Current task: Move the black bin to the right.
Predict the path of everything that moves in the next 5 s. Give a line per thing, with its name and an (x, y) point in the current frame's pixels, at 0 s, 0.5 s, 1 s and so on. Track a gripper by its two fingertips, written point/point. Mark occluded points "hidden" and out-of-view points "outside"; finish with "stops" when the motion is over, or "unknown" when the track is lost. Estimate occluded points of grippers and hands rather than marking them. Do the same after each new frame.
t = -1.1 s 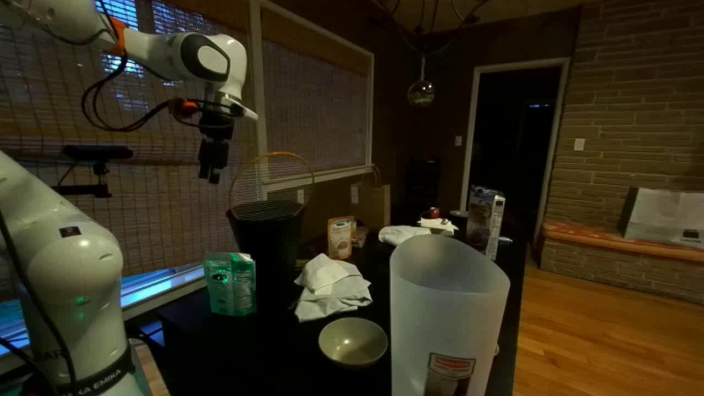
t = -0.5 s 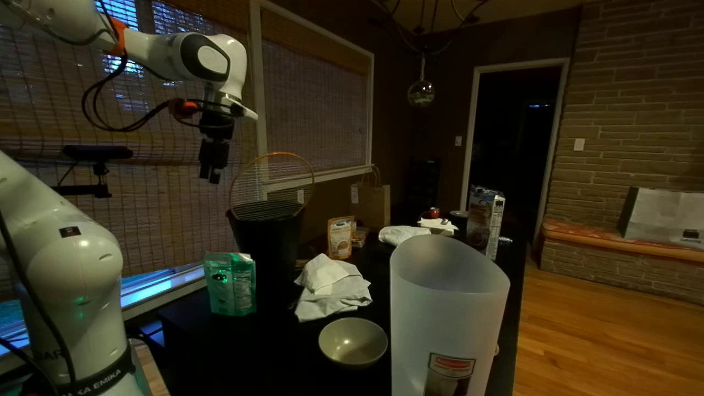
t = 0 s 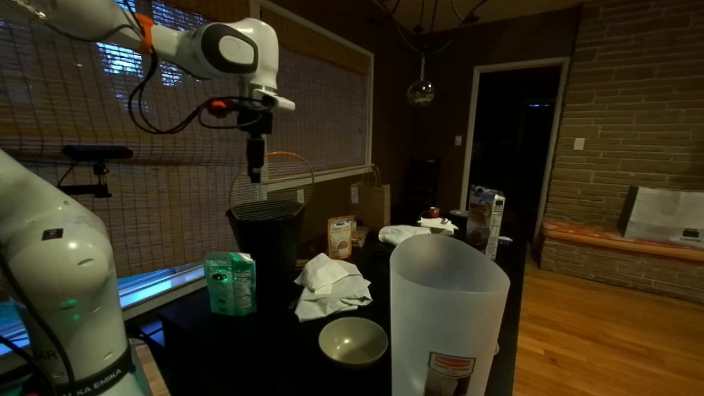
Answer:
gripper: (259, 183)/(256, 177) (305, 218)/(311, 205) (305, 227)/(314, 214) (287, 217)/(292, 200) (281, 218)/(282, 201) (285, 220)/(286, 198) (280, 230)/(283, 206) (280, 237)/(282, 214) (271, 235)/(267, 214) (281, 235)/(273, 224) (286, 229)/(284, 227)

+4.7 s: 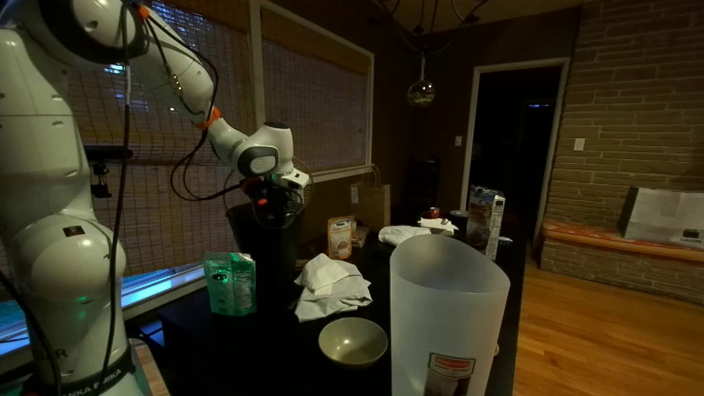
black bin: (267, 249) (267, 231) (279, 206) (320, 166) (360, 187) (392, 213) (396, 229) (411, 230) (411, 235) (404, 242) (398, 247)
gripper: (285, 232)/(280, 226) (283, 229)/(282, 228) (288, 198)/(288, 197) (328, 159)/(327, 158) (358, 179)/(358, 178) (400, 198)/(400, 197) (396, 210)/(396, 209) (412, 216)/(412, 215) (418, 224)/(418, 223) (408, 224)/(408, 223) (404, 231)/(404, 230)

